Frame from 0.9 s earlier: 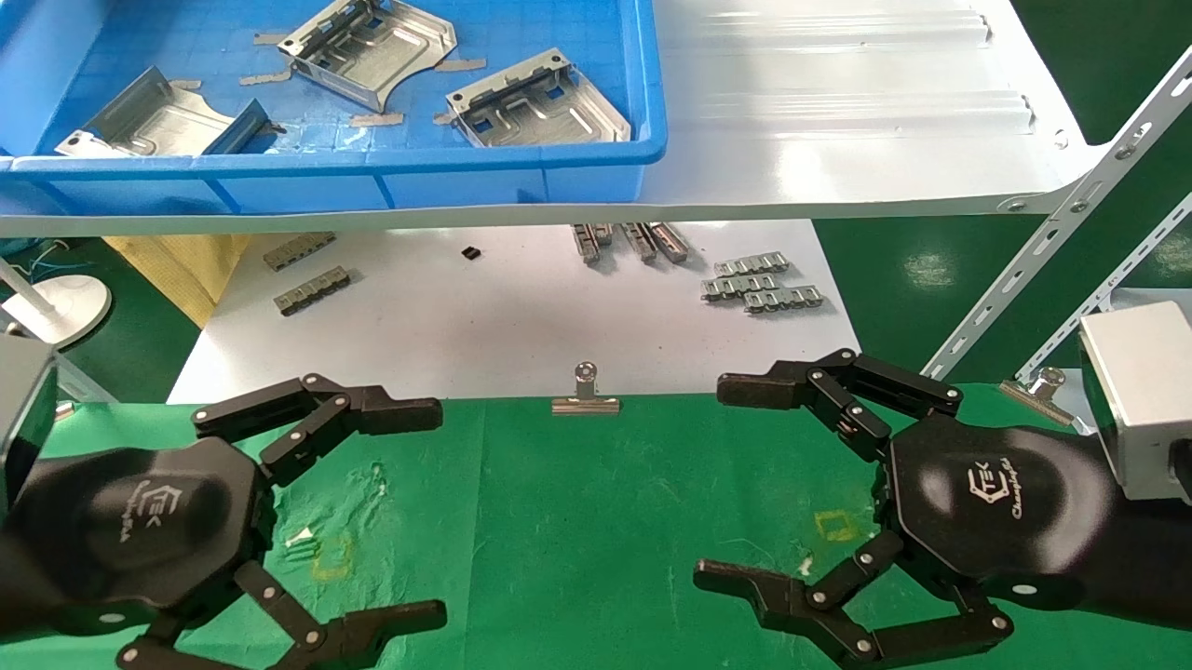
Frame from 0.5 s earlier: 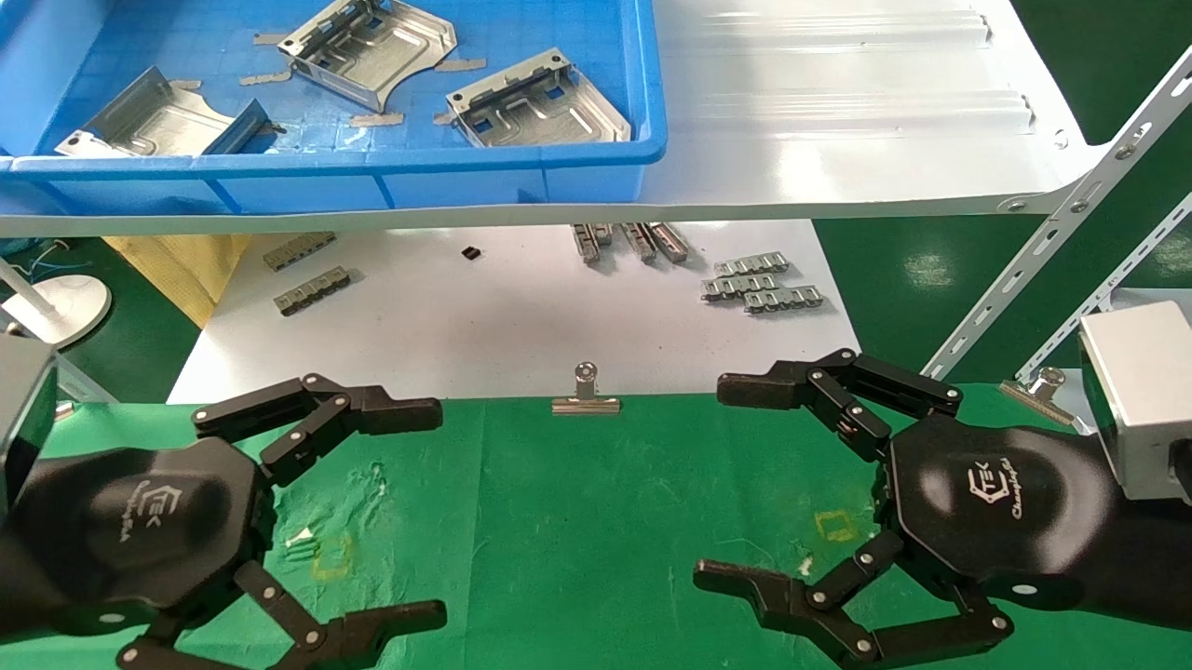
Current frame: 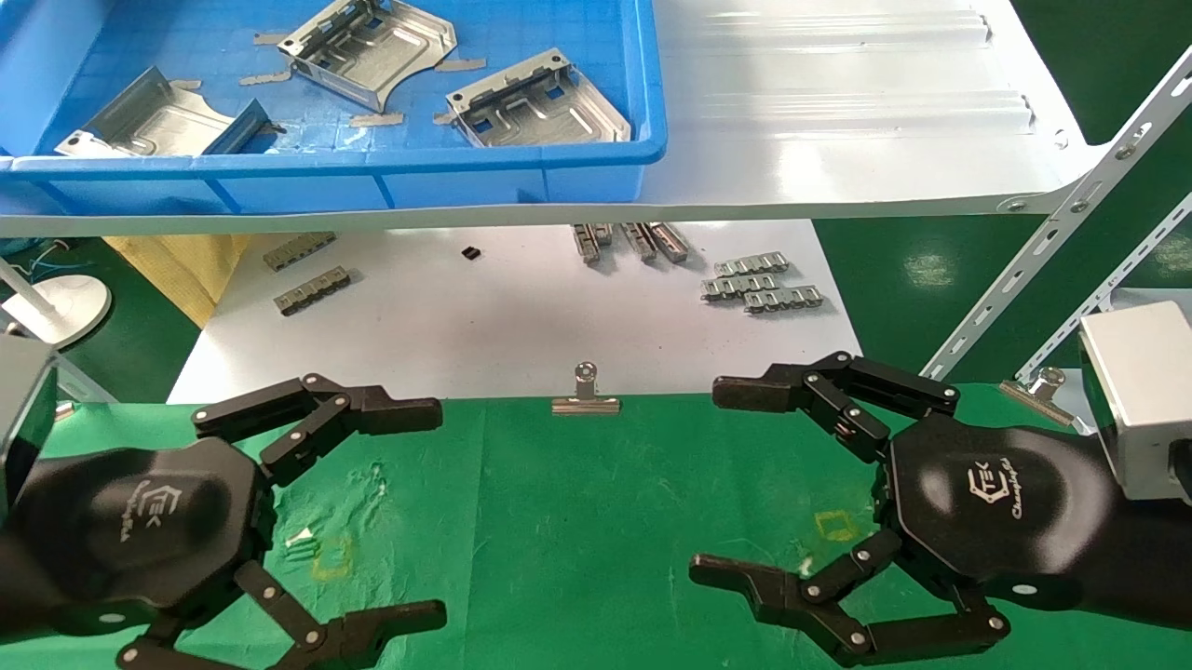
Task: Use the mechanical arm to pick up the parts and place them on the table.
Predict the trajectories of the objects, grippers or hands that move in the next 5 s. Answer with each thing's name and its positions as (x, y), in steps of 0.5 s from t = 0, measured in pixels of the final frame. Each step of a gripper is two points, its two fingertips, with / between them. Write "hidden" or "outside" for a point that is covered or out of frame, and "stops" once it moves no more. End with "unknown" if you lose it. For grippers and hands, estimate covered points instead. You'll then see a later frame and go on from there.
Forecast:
stamped silver metal bracket: (369, 45) (369, 45) (369, 45) (369, 45) (369, 45) (369, 45) (369, 45) (369, 45) (384, 45) (456, 127) (417, 315)
robot's left gripper: (440, 589)/(435, 423) (440, 589)/(435, 423) (440, 589)/(436, 423) (447, 398)/(425, 252) outside (392, 13)/outside (366, 31)/outside (347, 25)/outside outside (431, 4)/outside (414, 219)/(411, 201)
robot's right gripper: (704, 570)/(714, 391) (689, 542)/(699, 408) (677, 497)/(681, 442) (676, 475)/(676, 462) (676, 473)/(676, 464) (676, 473)/(676, 464) (676, 486)/(679, 452) (683, 525)/(691, 420) (700, 563)/(710, 395) (707, 574)/(716, 389) (707, 574)/(717, 389)

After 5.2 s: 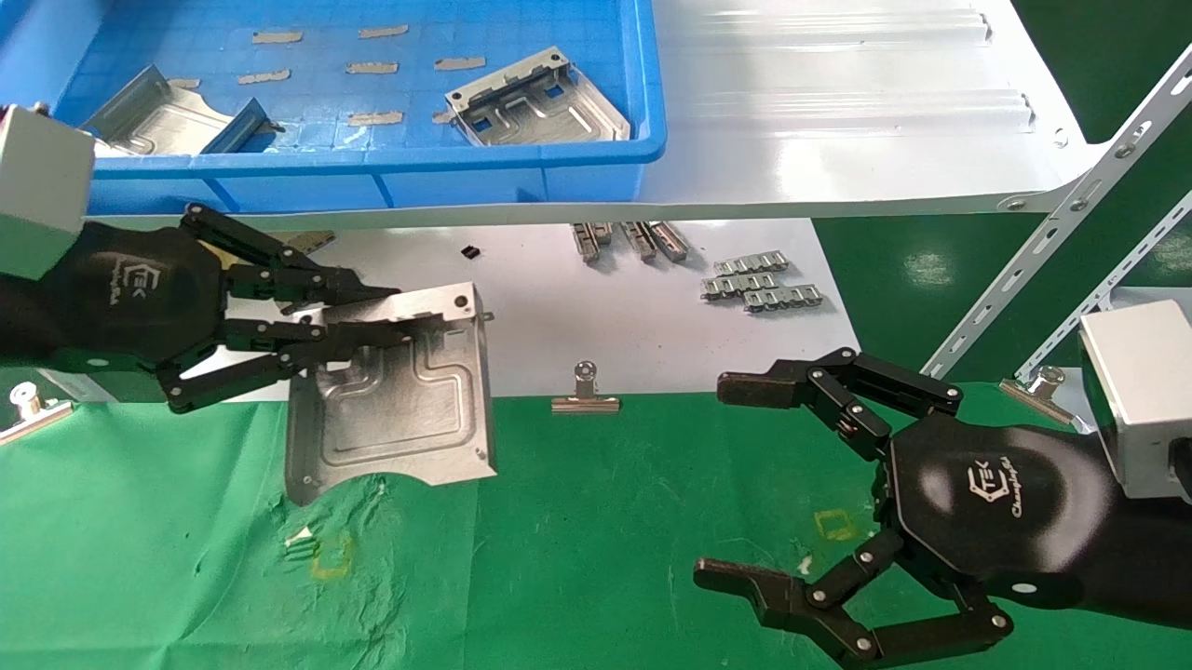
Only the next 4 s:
stamped silver metal bracket: (391, 391) (358, 586) (345, 581) (335, 564) stops
robot's left gripper: (389, 320)/(388, 303) (362, 517)/(364, 502) (338, 522)/(340, 509) (338, 509)/(339, 491) (327, 500)/(321, 458) (334, 516)/(324, 440) (374, 518)/(361, 421) (407, 522)/(395, 410) (429, 545)/(420, 410)

